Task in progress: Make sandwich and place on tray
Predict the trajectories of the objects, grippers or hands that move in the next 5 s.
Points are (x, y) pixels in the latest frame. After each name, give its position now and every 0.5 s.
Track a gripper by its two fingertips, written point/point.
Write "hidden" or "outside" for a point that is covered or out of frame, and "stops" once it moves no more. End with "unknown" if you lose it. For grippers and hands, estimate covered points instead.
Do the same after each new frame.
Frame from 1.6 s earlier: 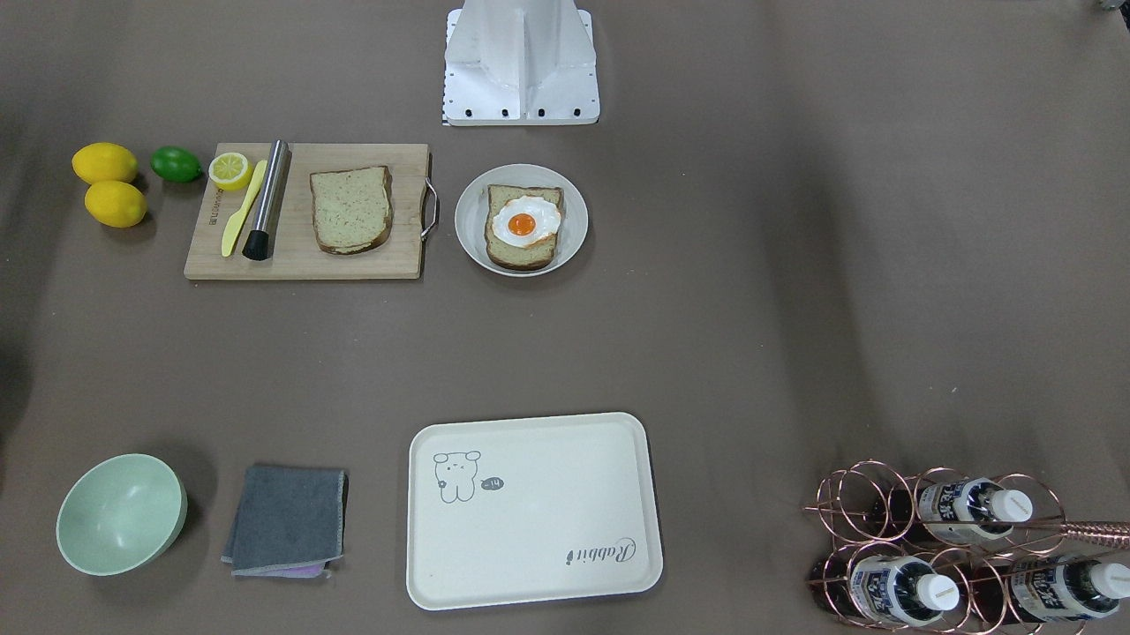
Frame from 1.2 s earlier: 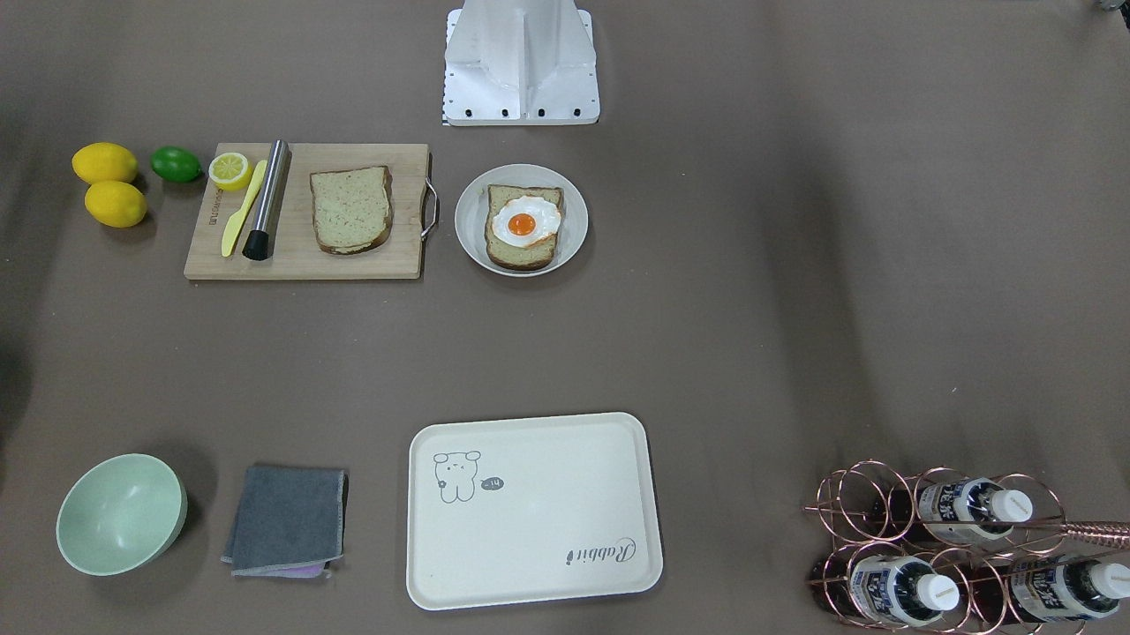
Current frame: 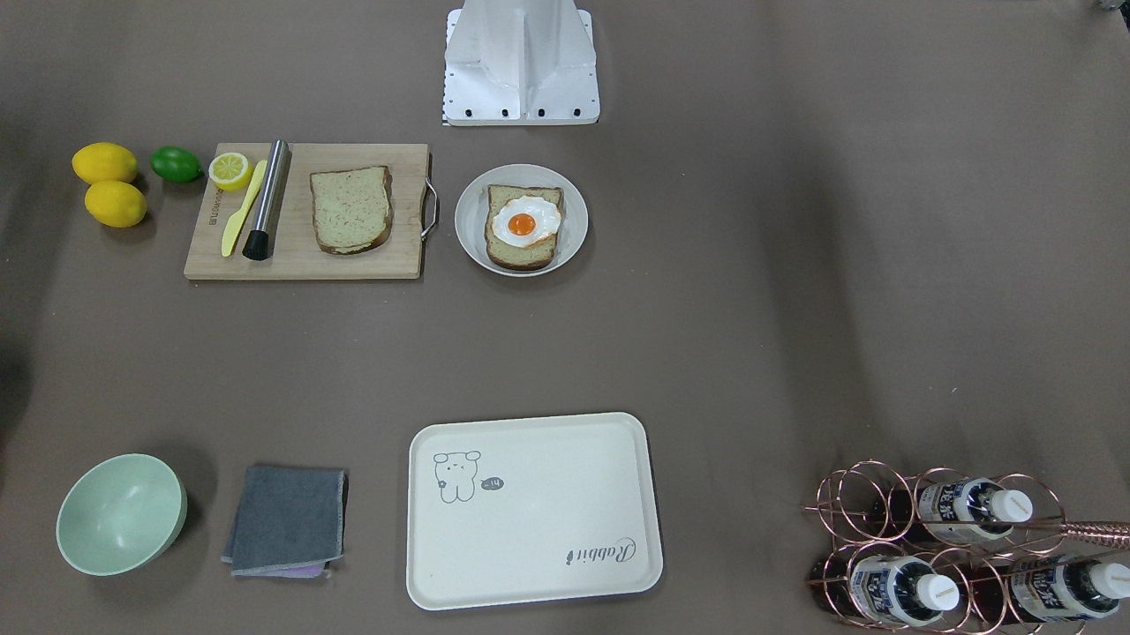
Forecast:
robot's left gripper: outside outside outside outside outside (1089, 296)/(1027, 285) (912, 311)/(858, 293) (840, 319)/(790, 307) (819, 310)/(768, 296) stops
robot's right gripper: outside outside outside outside outside (8, 253)/outside (115, 260)/(45, 291) (221, 260)/(159, 286) (313, 241)/(257, 265) (332, 212)/(281, 238) (343, 203)/(295, 228)

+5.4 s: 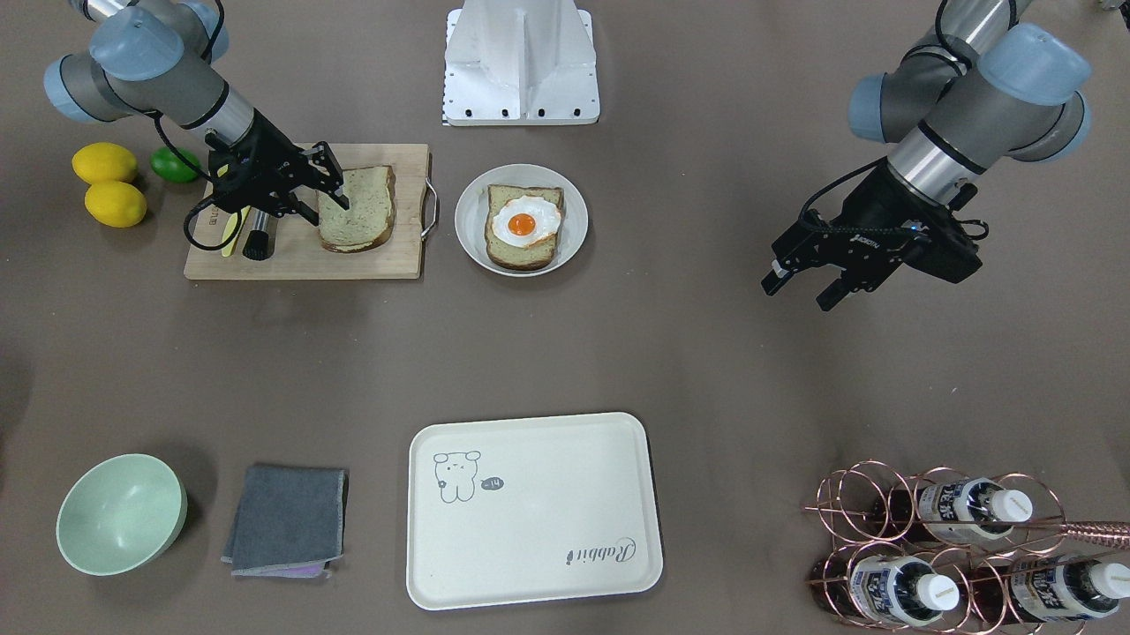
plain bread slice: (355, 208) (356, 207) (358, 207) (360, 206) (363, 205) (382, 202) (404, 198) (436, 196) (482, 198) (526, 200) (524, 206)
robot's right gripper: (346, 206)/(319, 220) (346, 202)/(319, 217) (344, 202)/(316, 216) (339, 207)/(321, 215) (332, 212)/(330, 213) (333, 209)/(331, 209) (346, 203)/(344, 203) (413, 194)/(412, 194) (473, 190)/(472, 191) (492, 200)/(491, 201) (488, 214)/(487, 215)

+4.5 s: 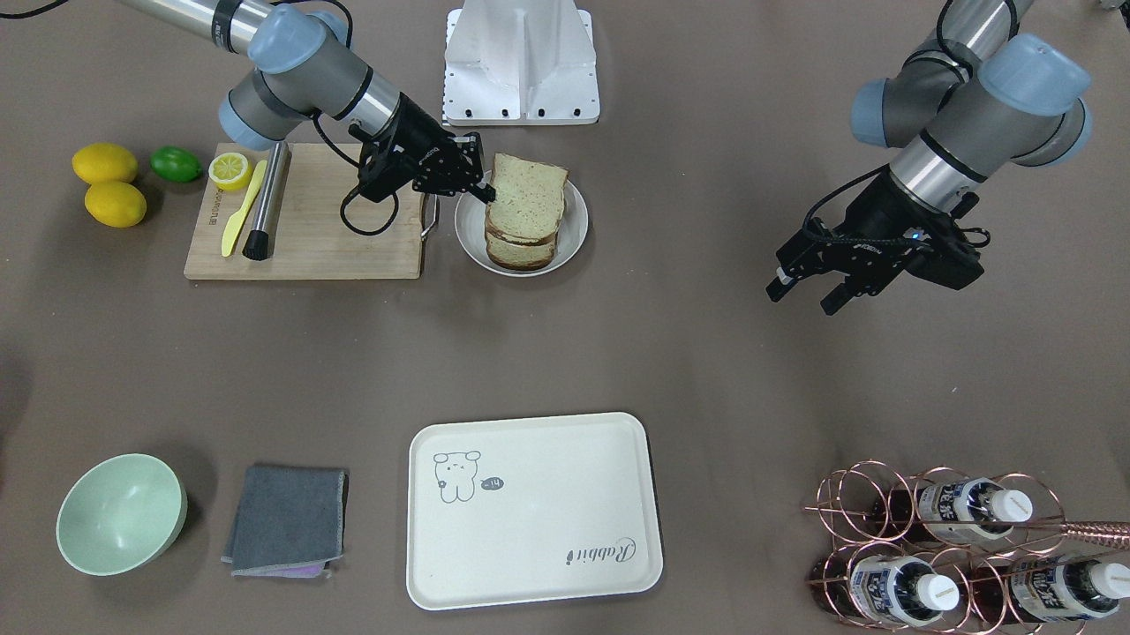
robot's left gripper: (823, 311)/(772, 298) (823, 313)/(773, 300) (822, 312)/(772, 299) (804, 308)/(754, 294) (726, 292)/(676, 278) (653, 266)/(602, 254) (613, 232)/(568, 222) (592, 219)/(566, 213) (591, 219)/(565, 213) (598, 230)/(571, 225) (594, 228)/(569, 223)
robot's right gripper: (492, 200)/(491, 201) (489, 214)/(487, 214) (495, 214)/(477, 223) (499, 196)/(454, 219) (450, 212)/(397, 225) (339, 252)/(284, 256) (303, 264)/(245, 267) (302, 269)/(244, 272) stops

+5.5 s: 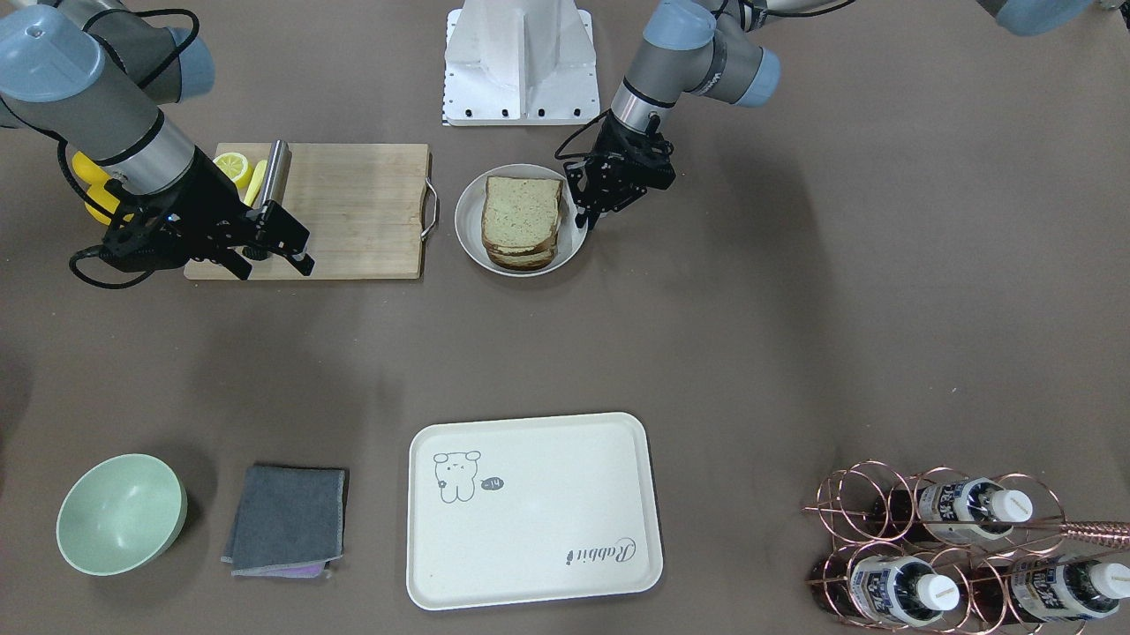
plain bread slice: (521, 215) (516, 224) (511, 232) (512, 322) (516, 397) (520, 441) (525, 485) stops
round white plate: (521, 220) (516, 228) (511, 236) (512, 325) (517, 401) (523, 444) (530, 487) stops
bread slice with fried egg: (523, 226) (518, 234) (512, 243) (515, 329) (519, 402) (524, 445) (528, 487) stops
robot's left gripper: (586, 229)/(578, 227) (578, 224)/(576, 224) (578, 234)/(577, 234) (576, 292)/(575, 292) (591, 399)/(590, 400) (604, 455)/(603, 456) (596, 459)/(595, 459) (601, 453)/(588, 460) (659, 438)/(609, 460) (762, 418)/(706, 428) (860, 411)/(809, 420)
robot's right gripper: (309, 271)/(251, 275) (308, 272)/(250, 275) (307, 271)/(249, 275) (306, 272)/(249, 275) (304, 273)/(246, 276) (301, 275)/(243, 278) (300, 279)/(242, 281) (299, 282)/(241, 285) (297, 286)/(238, 290) (273, 311)/(208, 321) (223, 330)/(151, 342)

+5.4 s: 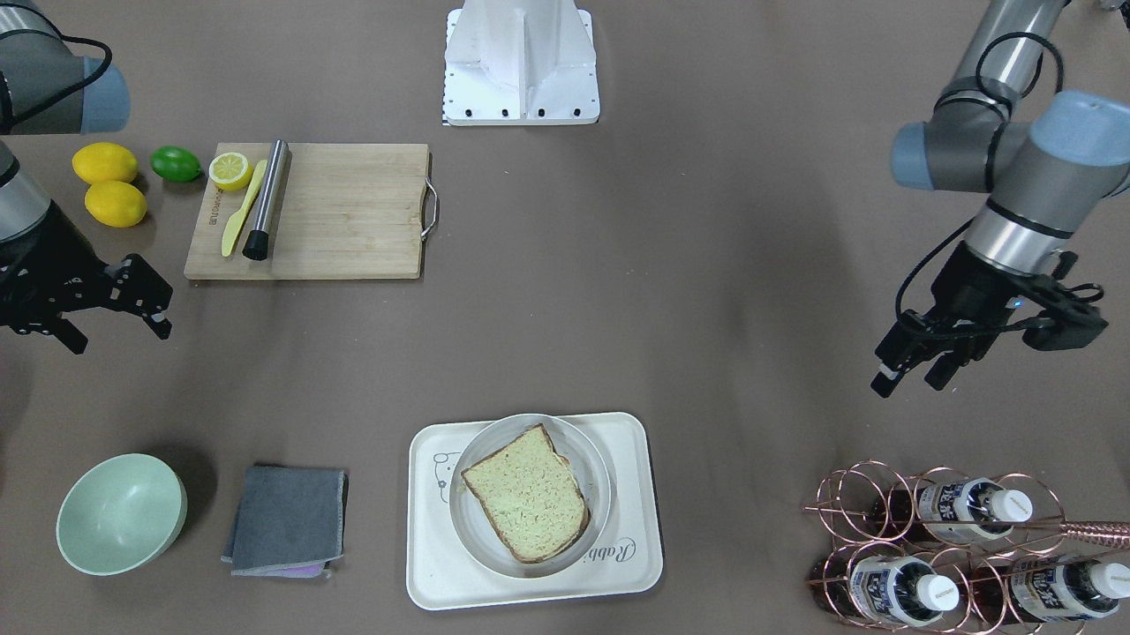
robot's left gripper: (931, 387)/(881, 392) (999, 337)/(951, 335) (1058, 307)/(1008, 292) (1101, 281)/(1051, 264) outside/(1088, 253) outside outside outside outside outside outside
robot's right gripper: (165, 334)/(86, 348) (92, 328)/(8, 340) (2, 321)/outside outside outside outside outside outside outside outside outside

